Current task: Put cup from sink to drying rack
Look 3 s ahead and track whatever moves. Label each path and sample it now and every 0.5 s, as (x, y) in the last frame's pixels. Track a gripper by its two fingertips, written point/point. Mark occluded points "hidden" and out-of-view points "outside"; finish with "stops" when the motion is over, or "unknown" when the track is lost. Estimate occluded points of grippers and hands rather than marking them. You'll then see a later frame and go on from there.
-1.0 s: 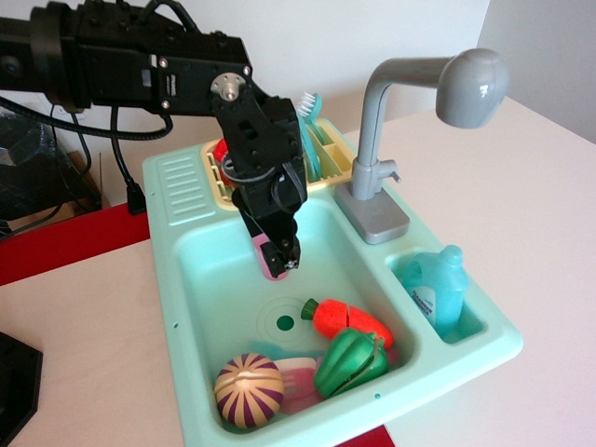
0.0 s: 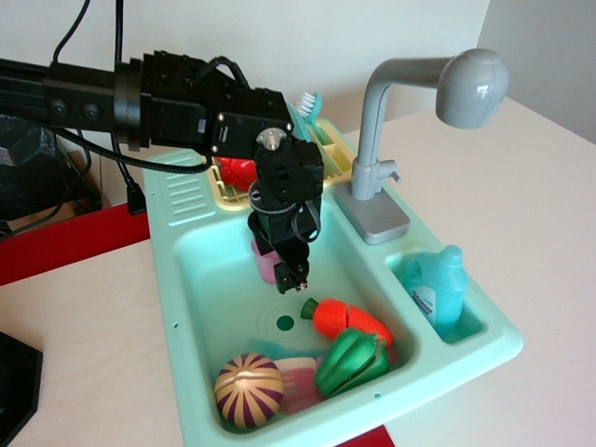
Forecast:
pink plastic cup: (270, 258) (266, 256) (273, 246) (272, 179) (259, 152) (253, 155) (250, 166)
black robot gripper: (284, 292)/(301, 282) (275, 286)/(292, 284) (279, 261)/(296, 261) (277, 190)/(296, 183) (265, 163)/(284, 153) (259, 166)/(278, 157) (255, 177)/(275, 170)

